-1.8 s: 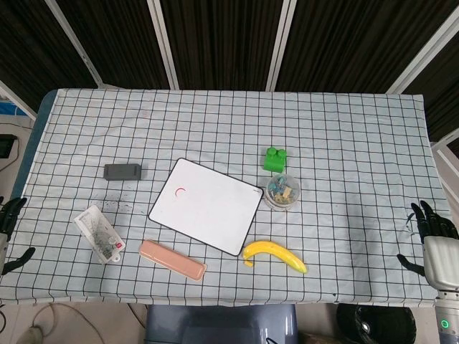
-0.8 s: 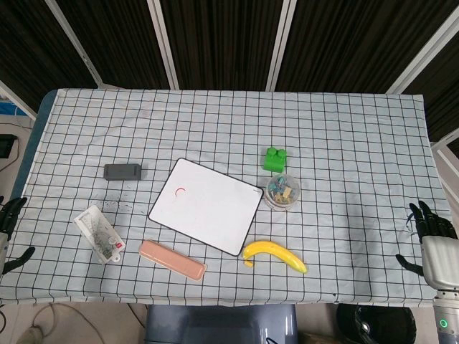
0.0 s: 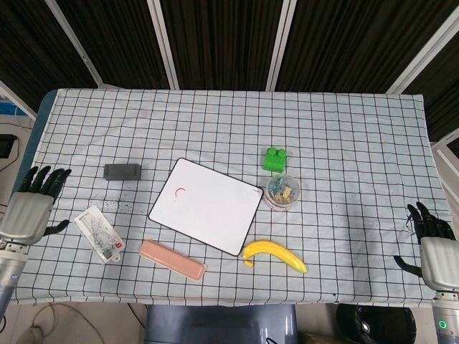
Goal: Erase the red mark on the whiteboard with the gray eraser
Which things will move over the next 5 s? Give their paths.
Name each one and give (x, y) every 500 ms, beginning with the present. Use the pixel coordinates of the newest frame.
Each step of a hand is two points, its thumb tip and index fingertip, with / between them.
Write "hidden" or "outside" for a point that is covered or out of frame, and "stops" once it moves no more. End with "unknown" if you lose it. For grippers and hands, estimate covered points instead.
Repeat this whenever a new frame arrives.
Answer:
gray eraser: (123, 172) (123, 172) (123, 172) (123, 172) (123, 172) (123, 172) (123, 172) (122, 171) (122, 170) (137, 167) (164, 170)
left hand: (68, 221)/(70, 170) (91, 189)/(99, 140) (110, 183)/(122, 138) (115, 184)/(124, 145) (117, 182)/(125, 155) (119, 183)/(127, 159) (121, 183)/(128, 162) (119, 181)/(127, 161) (120, 179)/(128, 160) (133, 177)/(141, 157) (158, 180)/(171, 160)

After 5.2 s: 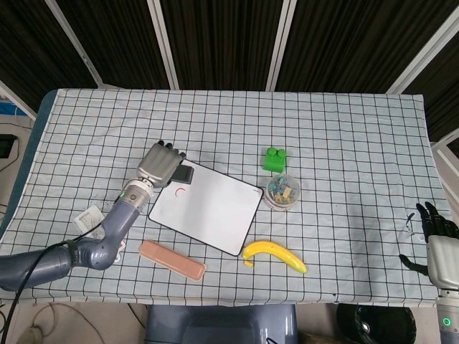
gray eraser: (175, 172) (183, 179) (186, 183) (186, 186) (182, 191) (177, 195) (180, 188) (183, 180) (171, 177) (134, 175) (126, 182)
left hand: (169, 182)/(182, 161) (176, 188)/(190, 168) (179, 192)/(194, 172) (179, 195)/(194, 175) (175, 200)/(190, 180) (170, 204)/(185, 185) (173, 197)/(188, 177) (176, 189)/(190, 169) (166, 186)/(179, 165) (129, 184)/(142, 164) (122, 190)/(135, 171)

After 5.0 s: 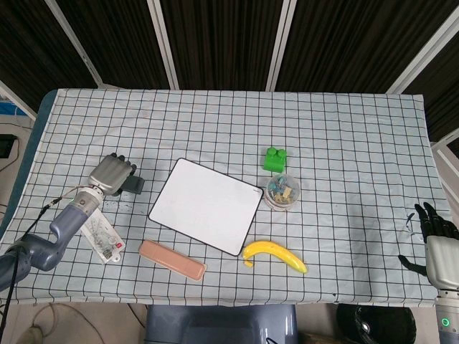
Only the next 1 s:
left hand: (121, 191)/(134, 171) (124, 191)/(138, 169) (117, 189)/(137, 153)

